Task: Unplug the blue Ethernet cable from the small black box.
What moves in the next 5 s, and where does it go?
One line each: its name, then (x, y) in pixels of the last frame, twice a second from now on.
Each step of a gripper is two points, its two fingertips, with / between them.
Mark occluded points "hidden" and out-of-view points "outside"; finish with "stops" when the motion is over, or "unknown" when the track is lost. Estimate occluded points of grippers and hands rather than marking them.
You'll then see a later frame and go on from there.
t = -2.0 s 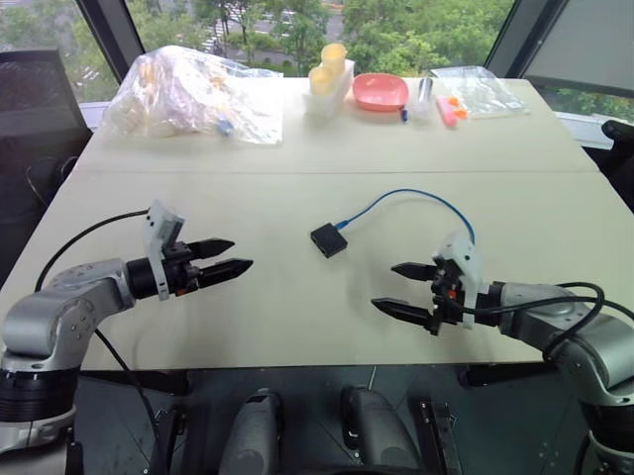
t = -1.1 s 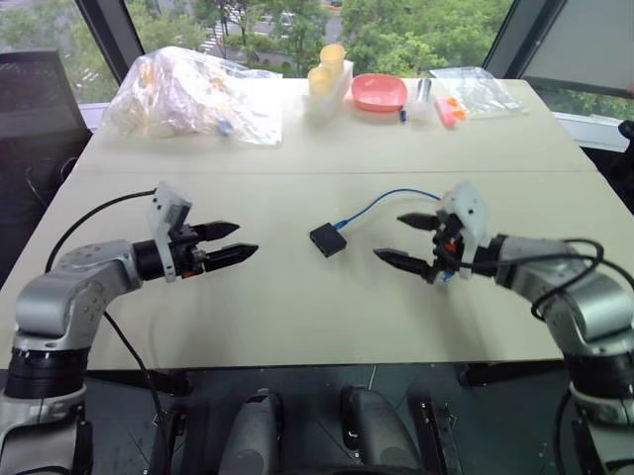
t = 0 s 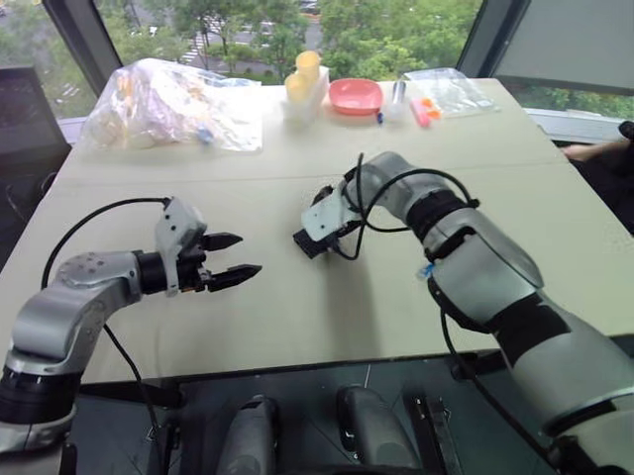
small black box: (311, 240) (323, 203) (307, 135) (306, 115) (306, 119) (304, 126) (299, 125) (294, 128) (265, 135) (260, 143) (263, 148)
blue Ethernet cable: (400, 222) (407, 213) (401, 175) (386, 156) (386, 156) (384, 160) (381, 159) (378, 160) (364, 161) (359, 162) (359, 166)
left gripper: (244, 238)/(263, 267) (223, 214)/(246, 237) (263, 142)/(279, 149) (273, 114)/(294, 122) (295, 104)/(314, 117) (299, 113)/(312, 120) (298, 118)/(304, 122) (292, 122)/(297, 126) (262, 128)/(266, 132) (257, 135)/(263, 138) (262, 141)/(267, 143)
right gripper: (319, 221)/(327, 234) (331, 189)/(336, 197) (323, 122)/(325, 127) (332, 97)/(331, 105) (331, 102)/(330, 109) (328, 109)/(327, 116) (325, 107)/(324, 115) (322, 108)/(331, 127) (323, 153)/(297, 163) (309, 151)/(286, 152) (302, 142)/(284, 141)

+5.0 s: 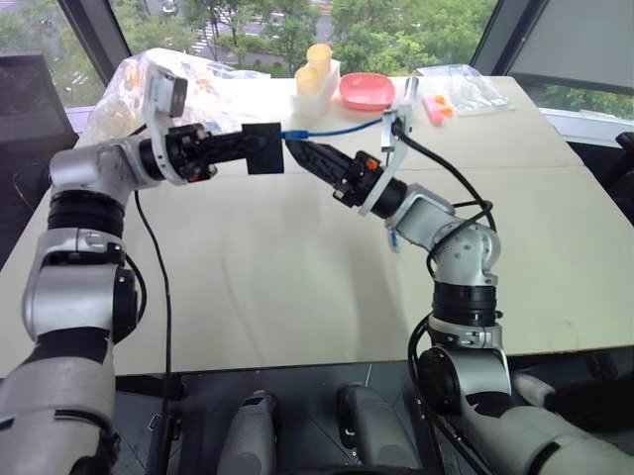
small black box: (263, 148) (263, 153) (263, 155) (264, 156) (266, 156) (268, 157) (236, 123) (310, 181) (328, 188) (331, 206) (332, 210)
blue Ethernet cable: (359, 166) (359, 169) (359, 171) (359, 171) (359, 171) (359, 172) (421, 185) (455, 210) (445, 227) (449, 240) (449, 233)
left gripper: (262, 141)/(267, 143) (262, 144)/(267, 147) (261, 147)/(266, 150) (262, 147)/(268, 150) (264, 147)/(270, 150) (266, 148)/(272, 151) (234, 115)/(240, 118) (307, 176)/(312, 180) (325, 183)/(331, 190) (323, 193)/(337, 207) (311, 185)/(336, 210)
right gripper: (302, 142)/(284, 141) (296, 143)/(282, 142) (293, 142)/(285, 141) (293, 142)/(286, 141) (292, 142)/(286, 141) (292, 143)/(287, 142) (358, 152)/(354, 149) (402, 203)/(399, 200) (390, 198)/(411, 232) (419, 234)/(415, 256) (475, 240)/(451, 270)

